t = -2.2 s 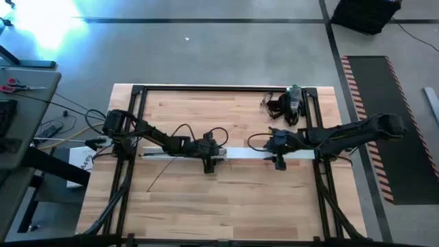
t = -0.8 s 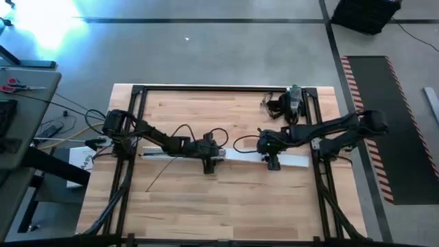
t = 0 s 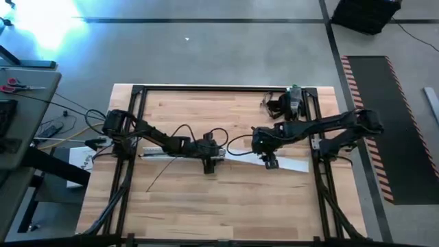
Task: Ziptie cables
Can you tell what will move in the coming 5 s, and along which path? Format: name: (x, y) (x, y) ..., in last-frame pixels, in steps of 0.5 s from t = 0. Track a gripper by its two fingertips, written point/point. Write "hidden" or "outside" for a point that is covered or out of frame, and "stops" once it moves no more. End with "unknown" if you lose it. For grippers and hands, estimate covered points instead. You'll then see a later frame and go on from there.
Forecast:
right gripper: (260, 153)/(260, 158) (269, 151)/(268, 161) (269, 154)/(268, 164) (269, 154)/(268, 163) (270, 153)/(269, 162) (270, 153)/(269, 161) stops

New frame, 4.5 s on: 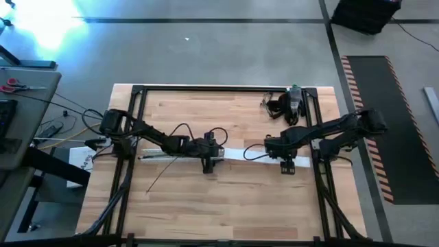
white duct cover: (267, 158) (267, 156) (267, 156) (267, 156) (267, 156) (263, 155) (259, 154) (256, 153) stops
right gripper: (270, 152)/(270, 161) (271, 151)/(270, 159) (271, 151)/(270, 158) (270, 151)/(269, 159) (269, 152)/(268, 159) (265, 150)/(264, 158) (261, 149)/(260, 157) (259, 148)/(258, 156) stops

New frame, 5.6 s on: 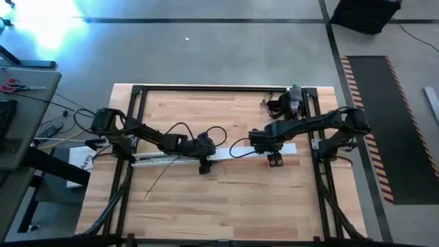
right gripper: (257, 147)/(256, 154) (257, 147)/(256, 154) (257, 147)/(256, 156) (257, 146)/(256, 156) (267, 141)/(266, 151) (283, 136)/(280, 146) (285, 144)/(282, 153) stops

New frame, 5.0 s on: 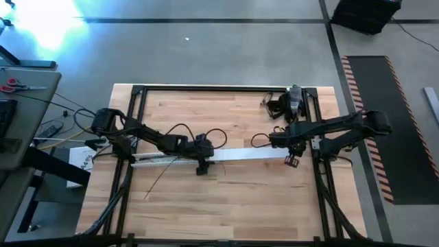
white duct cover: (251, 153) (250, 153) (248, 152) (247, 151) (247, 151) (246, 151) (244, 153) stops
left gripper: (212, 150)/(212, 163) (211, 150)/(211, 163) (210, 151)/(210, 164) (208, 151)/(208, 164) (205, 149)/(205, 162) (204, 151)/(204, 163) (202, 152)/(202, 163) (200, 152)/(200, 163) stops

